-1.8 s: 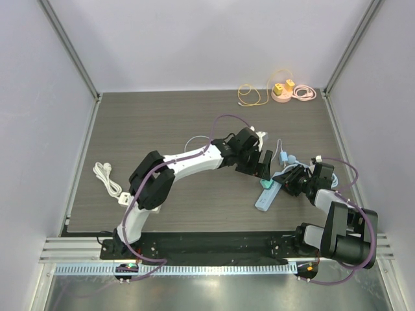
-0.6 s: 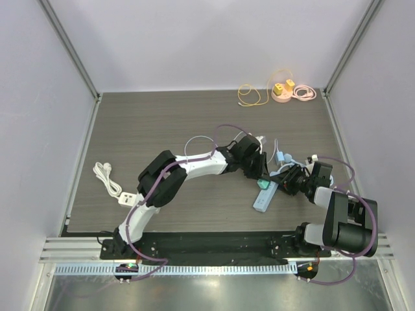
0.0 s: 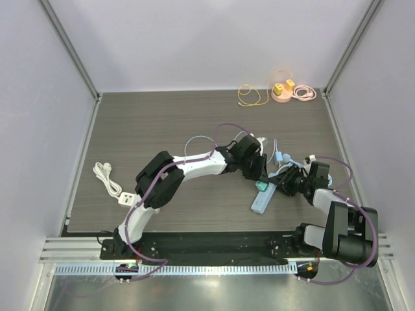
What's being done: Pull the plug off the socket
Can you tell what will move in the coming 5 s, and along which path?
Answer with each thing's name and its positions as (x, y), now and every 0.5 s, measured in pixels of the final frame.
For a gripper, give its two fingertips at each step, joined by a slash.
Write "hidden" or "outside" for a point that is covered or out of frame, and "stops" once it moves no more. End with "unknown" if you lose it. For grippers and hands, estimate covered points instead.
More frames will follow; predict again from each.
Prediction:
teal plug: (262, 185) (257, 180) (252, 175) (244, 169) (230, 163) (229, 165) stops
robot's left gripper: (263, 180)/(267, 181) (260, 179)/(264, 179) (259, 165)/(263, 166) (242, 166)/(247, 166) (231, 159)/(236, 158) (229, 161)/(233, 160) (225, 161)/(235, 159) (217, 155)/(228, 154) (228, 193)/(239, 195) (228, 197)/(237, 200) (222, 196)/(229, 201)
robot's right gripper: (270, 180)/(273, 184) (268, 179)/(271, 183) (270, 179)/(273, 183) (270, 179)/(273, 183) (271, 179)/(274, 183) (271, 179)/(274, 183) (271, 179)/(274, 183) (271, 179)/(274, 183) (272, 177)/(277, 184) (275, 177)/(288, 192) (273, 176)/(284, 182)

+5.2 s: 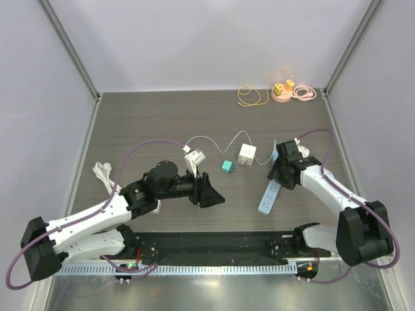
light blue power strip: (270, 194) (271, 193) (273, 193) (292, 192) (301, 193) stops
robot's left gripper: (217, 193)/(225, 199) (213, 195)/(222, 202) (213, 197)/(222, 204) (214, 199)/(222, 207) (213, 202)/(221, 209) (202, 205)/(211, 213) (201, 200)/(212, 205) (204, 192)/(216, 196) (216, 186)/(229, 191) (210, 180)/(224, 185) (203, 178)/(218, 183)
robot's right gripper: (271, 179)/(282, 185) (271, 180)/(284, 186) (269, 182)/(285, 190) (290, 182)/(300, 187) (295, 181)/(315, 191) (289, 163)/(310, 175) (289, 113)/(307, 126) (302, 103)/(309, 118) (298, 92)/(300, 103) (297, 94)/(297, 100) (295, 97)/(295, 98)

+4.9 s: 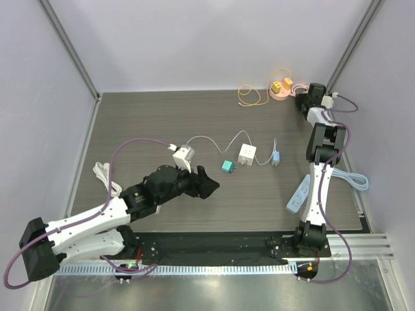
round pink socket: (280, 92) (276, 110) (270, 128) (266, 135) (266, 134) (265, 134) (262, 135) (259, 136) (256, 138) stops
coiled pink cord: (302, 92) (298, 110) (294, 129) (290, 135) (288, 135) (288, 135) (285, 136) (282, 138) (280, 141) stops
yellow plug: (276, 87) (271, 105) (265, 123) (261, 131) hidden hidden hidden hidden hidden (248, 136) hidden
yellow charger with cable: (287, 83) (284, 102) (279, 120) (274, 127) (272, 127) (272, 127) (269, 127) (266, 129) (263, 132) stops
robot's left gripper: (204, 178)/(218, 183) (203, 180)/(218, 185) (208, 183)/(222, 187) (235, 153)/(251, 155) (252, 142)/(266, 144) (256, 138)/(268, 140) (253, 143)/(266, 145) (247, 144)/(262, 147) (244, 137)/(259, 140) (244, 125)/(258, 127) (243, 131)/(257, 133)
robot's right gripper: (295, 97)/(295, 98) (292, 111)/(292, 112) (289, 141)/(289, 141) (283, 136)/(284, 141) (283, 124)/(287, 132) (279, 123)/(280, 125) (274, 128)/(275, 130) (271, 136)/(272, 138) (267, 140)/(269, 142) (267, 137)/(268, 138) (267, 133)/(269, 134)

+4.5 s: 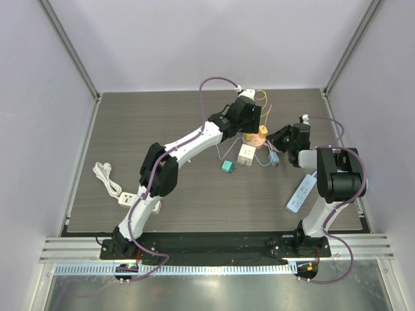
robot's left gripper: (244, 125)/(258, 127) (243, 131)/(257, 133) (243, 133)/(256, 135) (246, 132)/(253, 132) (247, 130)/(252, 130) stops
robot's right gripper: (267, 137)/(268, 138) (267, 133)/(269, 134) (266, 128)/(268, 129) (261, 131)/(263, 132) (260, 130)/(262, 131) (256, 132)/(258, 133) (255, 135)/(256, 136) (252, 134)/(254, 135) (252, 135)/(254, 135) (253, 132)/(255, 133) (254, 132)/(255, 132)

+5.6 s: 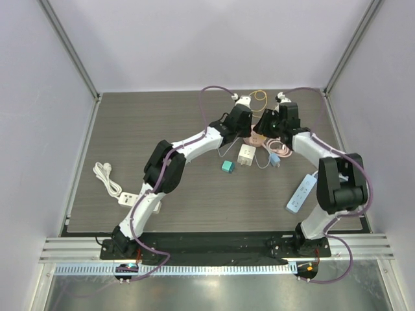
round pink socket: (255, 136) (259, 137) (261, 141) (262, 141) (263, 142) (263, 143) (263, 144) (263, 144) (263, 144) (265, 146) (267, 147)
coiled pink cord: (279, 148) (279, 153) (278, 161) (274, 164) (275, 166) (276, 166) (278, 167) (278, 167) (277, 167) (280, 169) (281, 169)
yellow charger with cable: (262, 132) (268, 135) (269, 141) (271, 142) (272, 144) (273, 144) (271, 143) (270, 143) (270, 143) (274, 145) (276, 145)
light blue charger: (274, 159) (274, 164) (269, 170) (264, 174) stops
robot's left gripper: (246, 130)/(251, 131) (249, 130)/(254, 132) (252, 132)/(257, 135) (257, 129)/(261, 132) (258, 131)/(262, 134) (260, 130)/(264, 133) (255, 132)/(264, 138) (256, 130)/(264, 135) (256, 135)/(261, 137) (263, 138)/(267, 141) (261, 134)/(265, 137)
robot's right gripper: (254, 129)/(261, 131) (287, 129)/(295, 133) (278, 130)/(285, 136) (271, 135)/(276, 141) (269, 132)/(272, 138) (269, 135)/(273, 141) stops

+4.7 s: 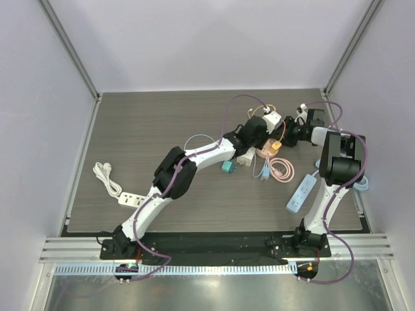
yellow plug: hidden hidden hidden (260, 133) hidden hidden hidden hidden hidden hidden (227, 167)
robot's left gripper: (263, 136)/(267, 140) (261, 136)/(265, 138) (259, 133)/(264, 136) (259, 133)/(264, 135) (259, 133)/(264, 135) (257, 131)/(262, 133) (260, 132)/(264, 135) (260, 133)/(264, 137) (269, 113)/(274, 116) (234, 123)/(239, 124) (223, 170)/(228, 170)

